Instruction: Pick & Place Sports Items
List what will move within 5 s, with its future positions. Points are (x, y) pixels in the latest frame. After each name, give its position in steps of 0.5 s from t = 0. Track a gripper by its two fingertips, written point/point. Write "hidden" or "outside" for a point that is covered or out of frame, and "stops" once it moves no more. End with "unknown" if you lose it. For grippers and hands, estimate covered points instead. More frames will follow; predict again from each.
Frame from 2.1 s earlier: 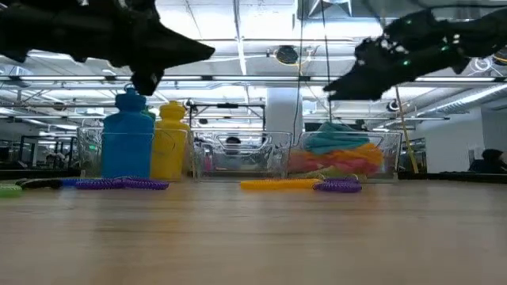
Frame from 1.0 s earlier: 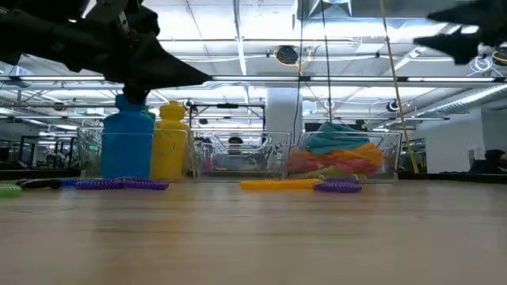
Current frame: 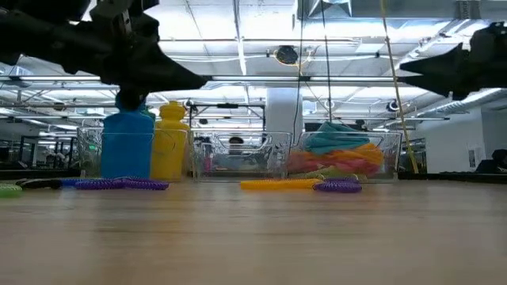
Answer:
orange coil bracelet: hidden hidden hidden hidden hidden hidden (2, 159) (73, 147) (163, 131) (253, 116) (258, 142)
left gripper: (208, 80)/(199, 88) outside outside outside outside outside outside outside outside (265, 106)/(261, 108) (257, 91)/(250, 95)

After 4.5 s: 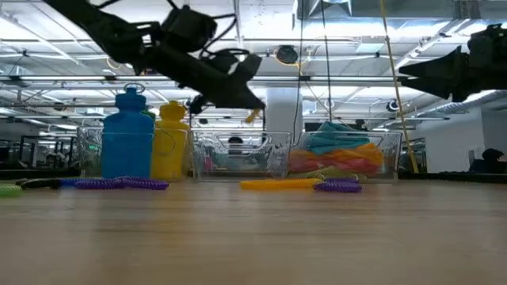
orange coil bracelet: (253, 116) (258, 142) (263, 168) (265, 178) stops
green coil bracelet: (6, 190) (6, 190) (6, 190) (6, 190) (6, 190) (6, 190) (4, 191) (3, 192) (2, 192) (7, 192) (167, 61)
left gripper: (265, 106)/(261, 108) (257, 91)/(250, 95) (250, 75)/(238, 81) (179, 88)/(167, 94) (67, 121)/(57, 125) (13, 171)/(10, 174) (1, 182)/(0, 185) (1, 184)/(0, 187) (0, 186)/(0, 189) (0, 186)/(0, 190) (165, 63)/(157, 68)

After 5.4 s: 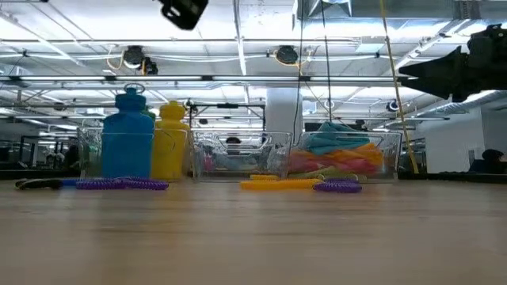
green coil bracelet: hidden hidden (276, 15) (263, 48) (255, 81) (257, 98) (255, 111) (242, 152) (236, 178) stops
left gripper: outside outside (271, 21)/(266, 28) (258, 52)/(253, 57) (250, 84)/(245, 87) (251, 100)/(247, 103) (249, 111)/(245, 114) (252, 110)/(240, 115) (217, 85)/(207, 95) (122, 102)/(109, 112) (75, 153)/(58, 160)

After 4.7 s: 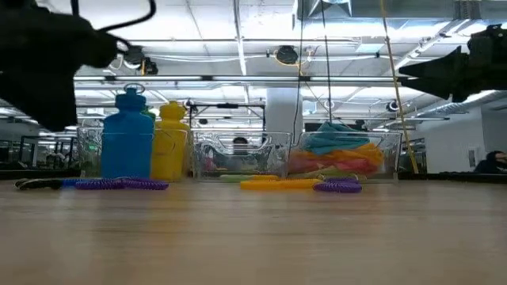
black coil bracelet: (40, 184) (40, 184) (36, 184) (34, 184) (29, 185) (39, 177) (117, 131) (212, 66) (239, 72) (244, 105) (243, 116)
left gripper: (77, 123)/(59, 132) (74, 173)/(57, 178) (61, 186)/(44, 187) (55, 187)/(44, 188) (51, 188)/(42, 189) (62, 179)/(54, 180) (133, 126)/(127, 130) (227, 53)/(222, 59) (253, 60)/(249, 66) (257, 97)/(253, 101) (256, 108)/(252, 112)

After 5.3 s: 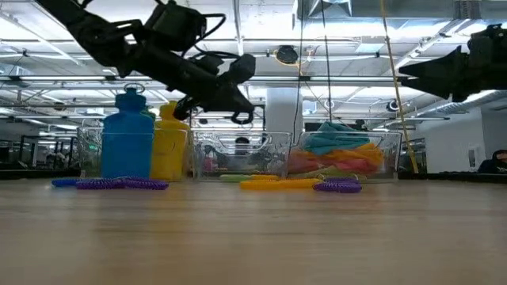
black coil bracelet: (242, 116) (252, 139) (261, 162) (266, 177) stops
blue coil bracelet: (71, 183) (71, 183) (71, 183) (71, 183) (71, 183) (69, 183) (94, 184) (113, 185) (119, 185) (127, 186) (127, 186)
purple coil bracelet: (100, 184) (100, 184) (100, 184) (100, 184) (100, 184) (94, 184) (107, 186) (117, 188) (121, 188) (126, 189) (126, 189)
purple coil bracelet: (144, 184) (144, 184) (144, 184) (144, 184) (144, 184) (132, 184) (144, 186) (151, 188) (153, 188) (158, 189) (158, 189)
left gripper: (255, 108)/(251, 112) (222, 101)/(215, 107) (188, 94)/(178, 103) (139, 112)/(127, 119) (97, 160)/(84, 161) (95, 184)/(81, 184) (110, 183)/(98, 184) (128, 182)/(113, 184) (151, 176)/(123, 184) (169, 164)/(140, 183) (171, 162)/(144, 182)

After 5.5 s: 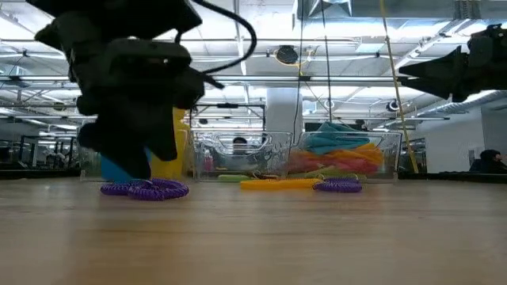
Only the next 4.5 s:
purple coil bracelet: (126, 189) (131, 190) (147, 190) (159, 190) stops
purple coil bracelet: (158, 189) (166, 191) (181, 183) (210, 129) (234, 87) (243, 98) (253, 110) (257, 117) (255, 169) (255, 171)
left gripper: (173, 160)/(147, 180) (171, 184)/(153, 189) (174, 183)/(164, 184) (198, 133)/(191, 139) (224, 92)/(218, 100) (235, 103)/(230, 109) (246, 113)/(242, 118) (250, 120)/(246, 123) (256, 120)/(238, 123) (257, 65)/(243, 79)

